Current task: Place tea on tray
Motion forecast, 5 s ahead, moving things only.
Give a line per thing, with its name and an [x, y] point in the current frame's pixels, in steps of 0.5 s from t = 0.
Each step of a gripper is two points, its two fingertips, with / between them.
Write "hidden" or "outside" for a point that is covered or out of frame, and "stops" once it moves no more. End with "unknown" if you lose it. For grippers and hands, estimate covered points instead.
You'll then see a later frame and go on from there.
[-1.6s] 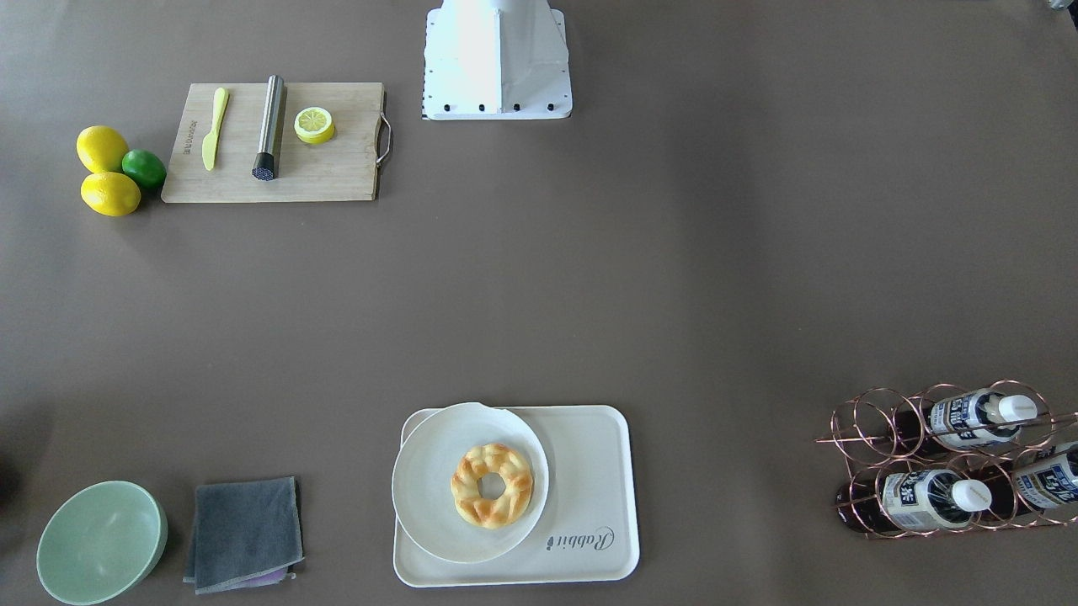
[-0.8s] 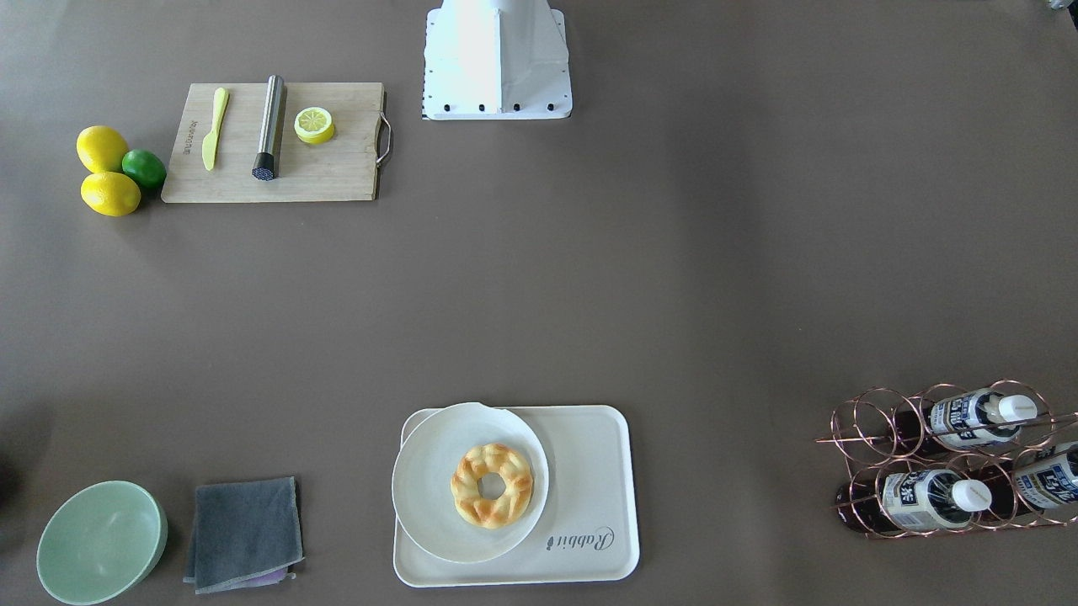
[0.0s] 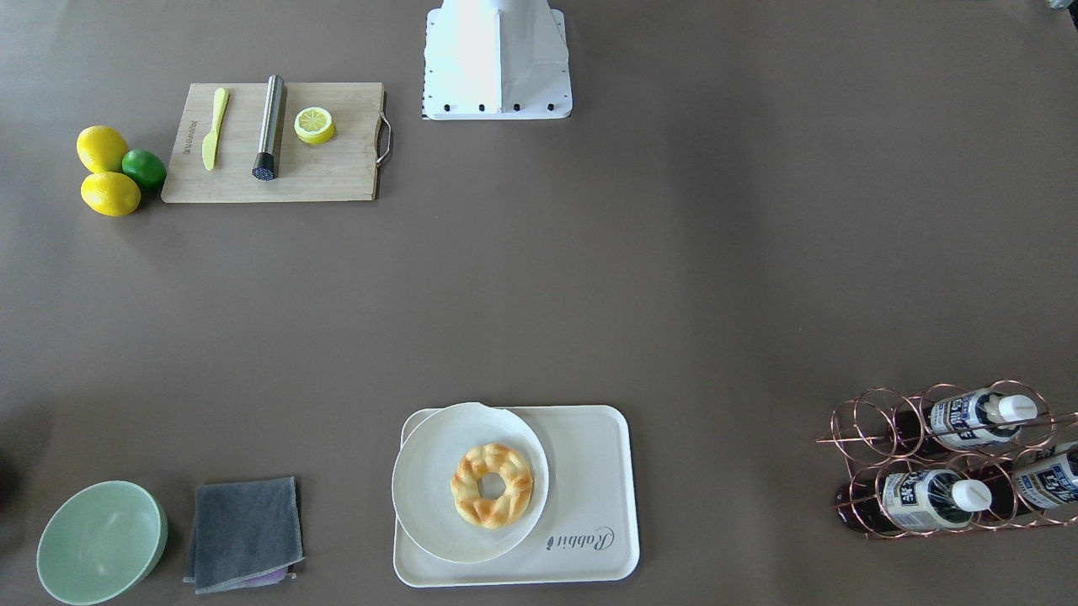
dark tea bottle with white cap: [964, 421] [964, 421] [964, 421] [964, 421] [964, 421] [964, 421] [964, 421] [964, 421] [964, 421] [993, 406] [1004, 372]
robot's left gripper: outside outside outside outside/[1060, 253] outside/[1039, 344] [1075, 419]/[998, 407] [1054, 427]/[989, 418] [1044, 424]/[987, 417] [1025, 425]/[997, 422] [1065, 421]/[1034, 418] outside

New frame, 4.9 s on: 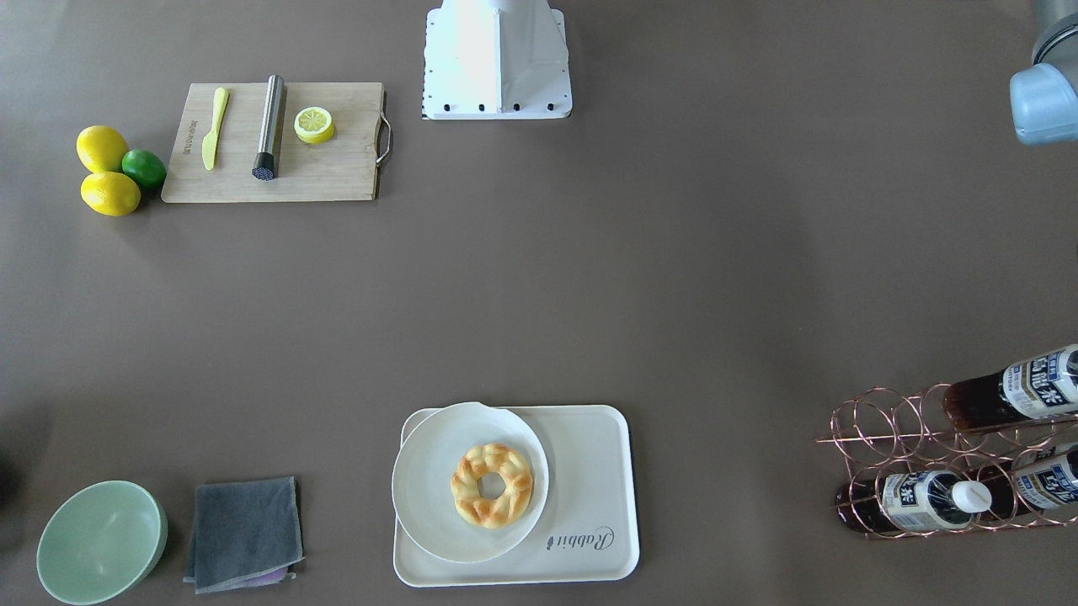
dark tea bottle with white cap: [1027, 389] [940, 328] [852, 268] [716, 225] [518, 222] [513, 220] [505, 213] stops
robot's left gripper: outside outside/[1069, 249] [826, 201]/[795, 199] [606, 204]/[578, 204] [530, 194]/[505, 194] [516, 197]/[493, 196] [524, 204]/[496, 202] [539, 191]/[480, 186] [600, 169]/[529, 158] [724, 167]/[649, 153] [790, 189]/[713, 175]
robot's right gripper: outside outside outside outside outside outside outside outside [66, 210]/outside [360, 187]/[290, 197] [495, 146]/[431, 153]

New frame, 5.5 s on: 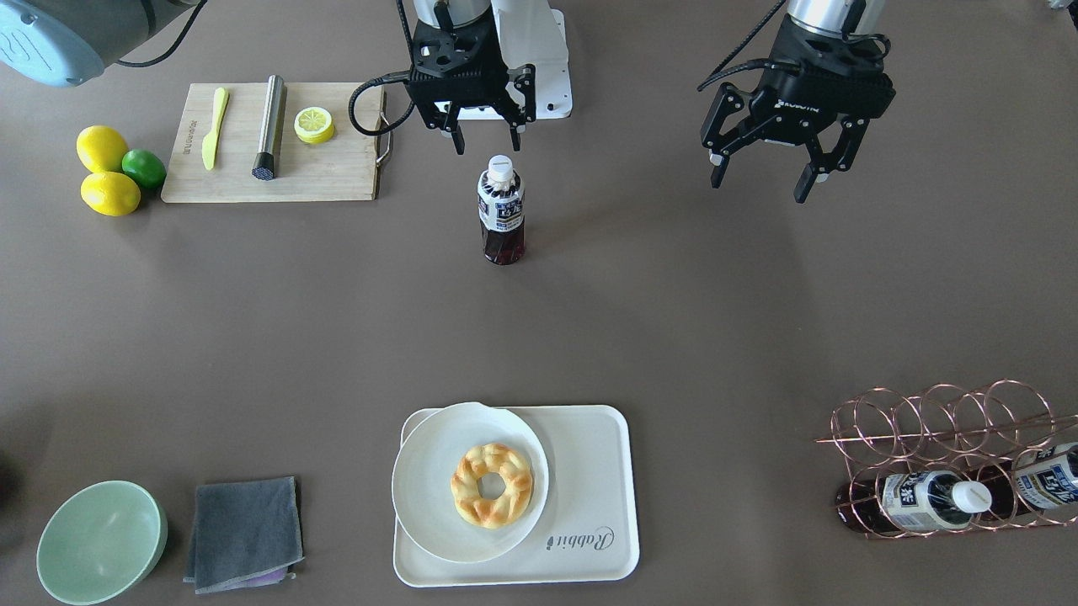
dark tea bottle with white cap: [502, 210] [502, 210] [509, 213] [533, 242] [567, 288] [600, 363] [603, 426] [590, 459] stops
robot's left gripper: [793, 198]/[716, 183] [797, 195]/[721, 181] [801, 196]/[725, 183] [826, 200]/[754, 188] [937, 212]/[866, 197] outside/[1020, 204] outside outside outside outside outside
robot's right gripper: [518, 145]/[465, 148] [521, 160]/[477, 162] [525, 170]/[490, 171] [537, 190]/[511, 190] [596, 258]/[566, 257] [641, 362]/[609, 362] [623, 437]/[592, 436] [607, 450]/[577, 448] [643, 438]/[577, 437] [640, 414]/[552, 422] [504, 371]/[415, 387]

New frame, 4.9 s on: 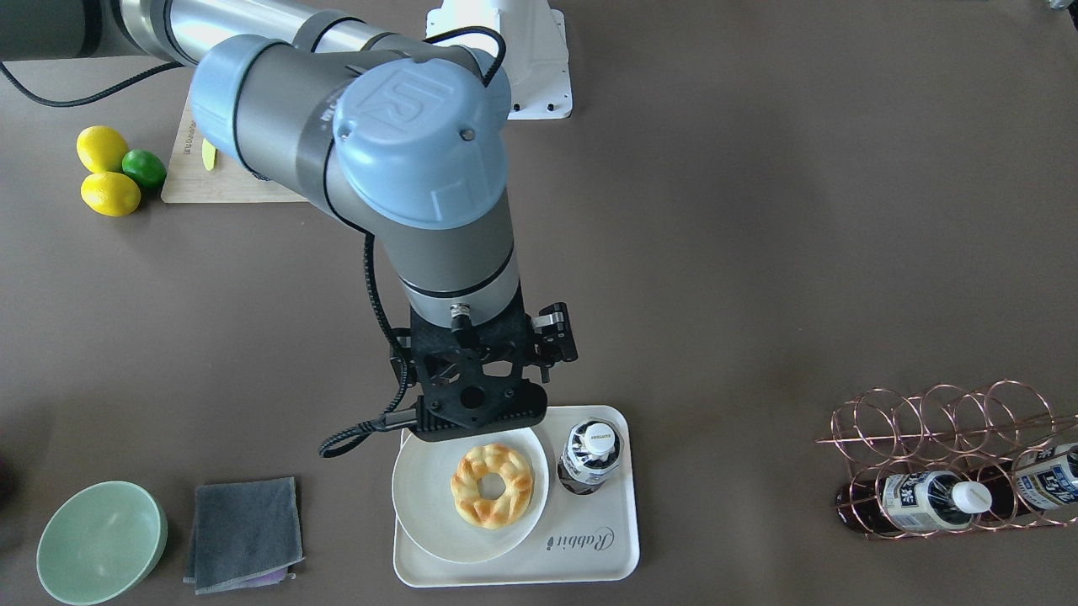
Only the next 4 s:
robot's right gripper: [546, 377]/[457, 391] [346, 385]/[257, 405] [36, 389]/outside outside outside outside outside stops

